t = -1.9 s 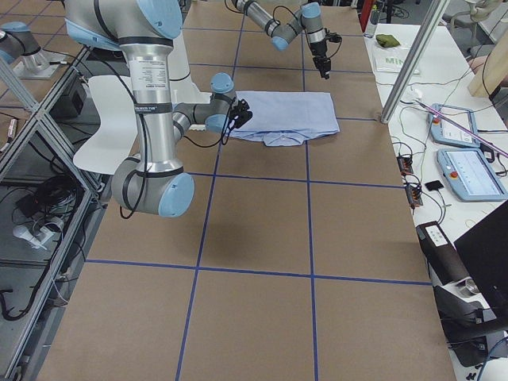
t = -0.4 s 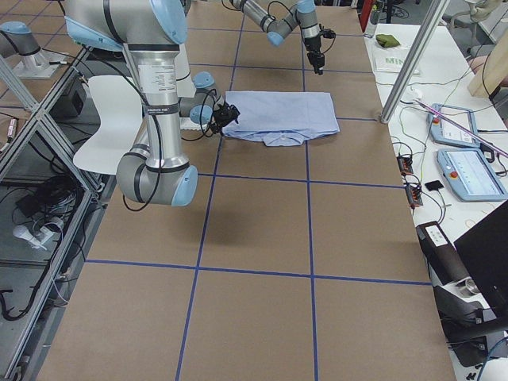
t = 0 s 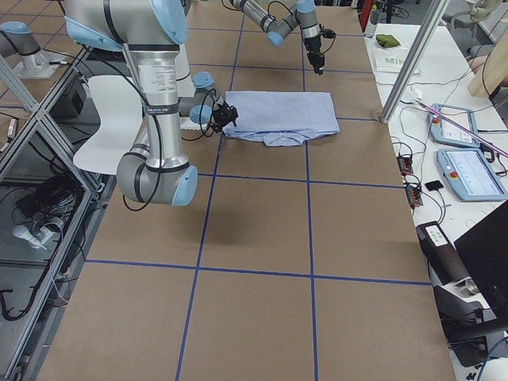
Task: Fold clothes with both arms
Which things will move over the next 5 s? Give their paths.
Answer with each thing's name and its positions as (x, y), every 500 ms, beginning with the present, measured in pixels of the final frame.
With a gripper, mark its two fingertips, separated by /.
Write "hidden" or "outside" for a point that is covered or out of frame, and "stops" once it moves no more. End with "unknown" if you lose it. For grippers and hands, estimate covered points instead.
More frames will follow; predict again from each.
robot's left gripper: (317, 74)/(321, 75) (317, 74)/(321, 75) (304, 70)/(308, 71) (265, 74)/(269, 75) (238, 85)/(242, 87) (230, 91)/(234, 93) (227, 93)/(230, 95) (227, 95)/(229, 96) (229, 95)/(229, 95) (227, 80)/(227, 81) (239, 63)/(240, 63)
robot's right gripper: (235, 125)/(224, 134) (231, 129)/(230, 130) (230, 126)/(230, 126) (230, 125)/(229, 125) (230, 124)/(229, 125) (230, 124)/(229, 124) (230, 124)/(229, 124) (230, 122)/(229, 123) (230, 122)/(229, 122) (226, 114)/(225, 114) (239, 99)/(239, 99)

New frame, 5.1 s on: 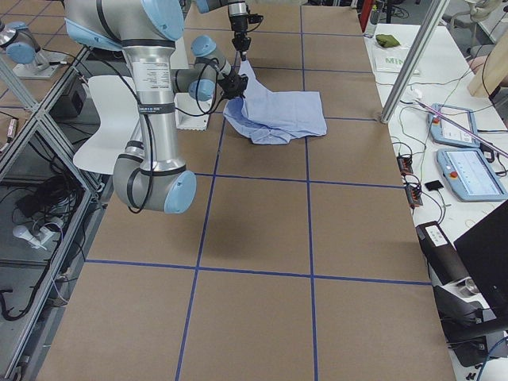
light blue shirt: (272, 111) (281, 112) (285, 113) (288, 113) (292, 112) (296, 112) (300, 114) stops
robot's left gripper: (242, 62)/(242, 62) (265, 58)/(265, 58) (267, 59)/(268, 59) (287, 61)/(287, 61) (301, 67)/(301, 68) (317, 80)/(317, 80) (327, 87)/(329, 88) (325, 76)/(335, 78) (324, 64)/(332, 66) (321, 60)/(328, 63) (319, 60)/(327, 62)
robot's right gripper: (242, 98)/(242, 98) (275, 95)/(274, 95) (276, 92)/(275, 93) (291, 101)/(291, 102) (304, 106)/(304, 107) (317, 119)/(317, 119) (331, 127)/(326, 130) (342, 118)/(328, 130) (325, 114)/(313, 126) (315, 114)/(304, 128) (313, 120)/(304, 134)

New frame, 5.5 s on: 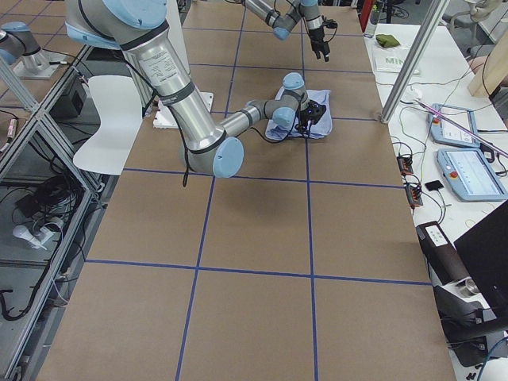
light blue shirt: (301, 114) (301, 114) (301, 115) (301, 115) (301, 115) (301, 115) (302, 115) (305, 116) (308, 117) stops
robot's right gripper: (314, 124)/(307, 134) (311, 128)/(311, 128) (310, 129)/(310, 129) (310, 127)/(307, 131) (311, 127)/(308, 132) (312, 129)/(310, 132) (312, 129)/(312, 129) (322, 121)/(322, 121) (331, 122)/(331, 122) (337, 124)/(337, 124) (343, 132)/(341, 135)

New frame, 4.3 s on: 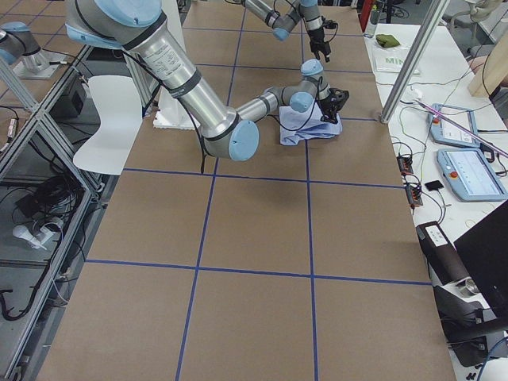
robot's left gripper: (319, 61)/(327, 63) (319, 61)/(327, 63) (318, 61)/(327, 63) (316, 58)/(323, 61) (311, 46)/(311, 52) (309, 20)/(304, 26) (303, 4)/(297, 10) outside/(295, 7) outside/(292, 6) outside/(290, 6) outside
robot's right gripper: (335, 123)/(335, 123) (340, 129)/(340, 130) (350, 131)/(344, 141) (348, 140)/(339, 155) (338, 165)/(330, 182) (316, 210)/(312, 232) (288, 237)/(285, 262) (275, 237)/(273, 263) (267, 247)/(270, 274) (265, 238)/(270, 265) (272, 238)/(276, 264)

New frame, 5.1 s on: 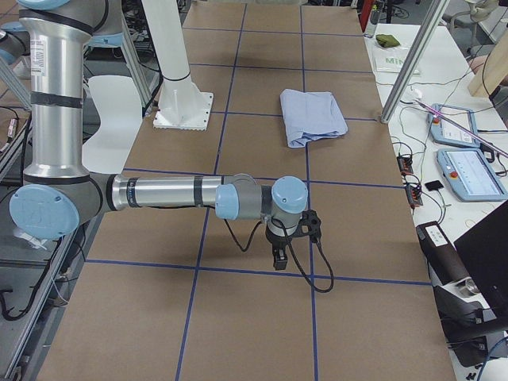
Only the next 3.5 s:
robot's right gripper: (272, 238)/(276, 265) (273, 239)/(277, 266) (272, 241)/(275, 268) (272, 243)/(274, 271) (281, 243)/(281, 270) stops

